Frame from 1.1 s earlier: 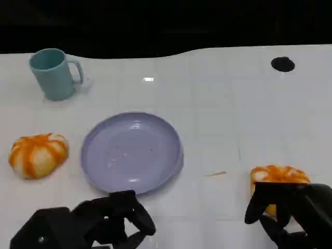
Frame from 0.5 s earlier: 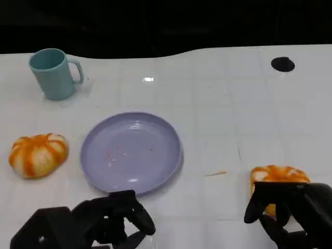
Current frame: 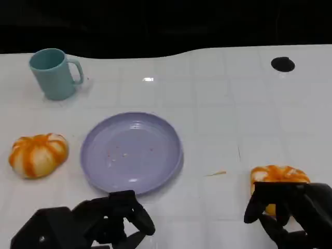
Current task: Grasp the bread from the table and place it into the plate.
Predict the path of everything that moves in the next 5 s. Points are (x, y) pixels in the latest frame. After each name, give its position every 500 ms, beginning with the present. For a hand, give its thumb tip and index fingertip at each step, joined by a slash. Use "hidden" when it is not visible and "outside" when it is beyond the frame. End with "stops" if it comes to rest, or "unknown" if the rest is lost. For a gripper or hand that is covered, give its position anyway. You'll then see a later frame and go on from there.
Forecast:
orange-striped bread bun: (280, 190) (280, 190) (280, 190) (279, 189) (277, 188) (275, 186) (270, 176) (260, 162) (217, 157) (172, 144) (152, 146)
left black robot hand: (144, 234)/(153, 233) (143, 234)/(152, 233) (142, 234)/(151, 233) (142, 234)/(151, 234) (142, 235)/(151, 234) (143, 235)/(152, 234) (146, 234)/(155, 234) (147, 232)/(156, 231) (151, 234)/(159, 234) (158, 239)/(167, 238) (161, 241)/(170, 241)
right black robot hand: (261, 217)/(247, 222) (264, 213)/(247, 203) (270, 219)/(252, 177) (271, 222)/(254, 167) (269, 218)/(253, 168) (265, 212)/(251, 169) (254, 196)/(245, 166) (246, 185)/(238, 158) (204, 181)/(197, 156) (161, 167)/(151, 143) (144, 164)/(129, 137)

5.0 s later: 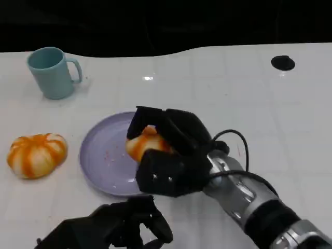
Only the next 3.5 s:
orange-striped bread bun: (152, 146) (147, 157) (145, 161) stops
left black robot hand: (161, 241)/(170, 241) (160, 241)/(169, 240) (159, 240)/(168, 240) (154, 238)/(162, 237) (153, 238)/(162, 237) (152, 237)/(161, 236) (149, 236)/(158, 235) (146, 236)/(155, 234)
right black robot hand: (144, 164)/(129, 137) (135, 167)/(120, 127) (143, 173)/(126, 124) (175, 183)/(157, 145) (224, 190)/(210, 191) (250, 208)/(239, 212) (258, 216)/(248, 218) (260, 219)/(251, 220)

